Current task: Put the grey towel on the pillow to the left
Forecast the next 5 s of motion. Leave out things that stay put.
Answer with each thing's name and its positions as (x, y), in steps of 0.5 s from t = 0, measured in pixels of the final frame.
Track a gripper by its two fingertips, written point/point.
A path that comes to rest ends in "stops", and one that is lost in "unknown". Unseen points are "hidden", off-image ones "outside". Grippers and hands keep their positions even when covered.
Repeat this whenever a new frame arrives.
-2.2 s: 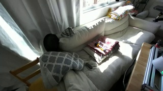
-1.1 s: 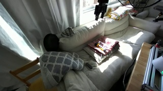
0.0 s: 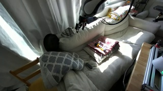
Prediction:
grey striped towel: (68, 32) (68, 32) (68, 32) (68, 32) (68, 32) (68, 32) (68, 33) (67, 32) (66, 26) (65, 22) (62, 23)
gripper: (82, 30)/(77, 32) (81, 33)/(75, 35) (76, 34)/(70, 36) (76, 33)/(70, 35) (74, 30)/(69, 32) (72, 31)/(68, 33) (70, 32)/(69, 33) (69, 30)/(69, 30) (67, 21)/(67, 21) (66, 14)/(65, 14) (62, 14)/(61, 14)

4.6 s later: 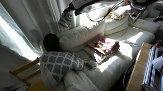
grey striped towel: (65, 21) (62, 23) (63, 28) (65, 36) (67, 44) (68, 53) (73, 73) (75, 82) (73, 84) (70, 86) (70, 86)
gripper: (65, 13)/(65, 13) (61, 15)/(61, 15) (64, 21)/(63, 21) (63, 25)/(63, 25) (65, 39)/(65, 39) (67, 43)/(67, 44) (73, 59)/(73, 59) (78, 75)/(78, 75) (72, 84)/(72, 84) (63, 84)/(63, 85) (71, 85)/(72, 85)

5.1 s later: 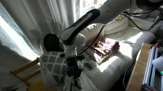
grey striped towel: (72, 86) (75, 85) (72, 85) (62, 85) (56, 84) (57, 84) (64, 83) (70, 83) (72, 83) stops
gripper: (76, 85)/(77, 85) (85, 82)/(85, 82) (75, 84)/(75, 84) (62, 82)/(62, 82) (53, 79)/(53, 79) (58, 80)/(58, 80) (73, 81)/(73, 81) (82, 78)/(82, 78) (77, 73)/(80, 74) (68, 63)/(73, 66) (67, 48)/(69, 52)

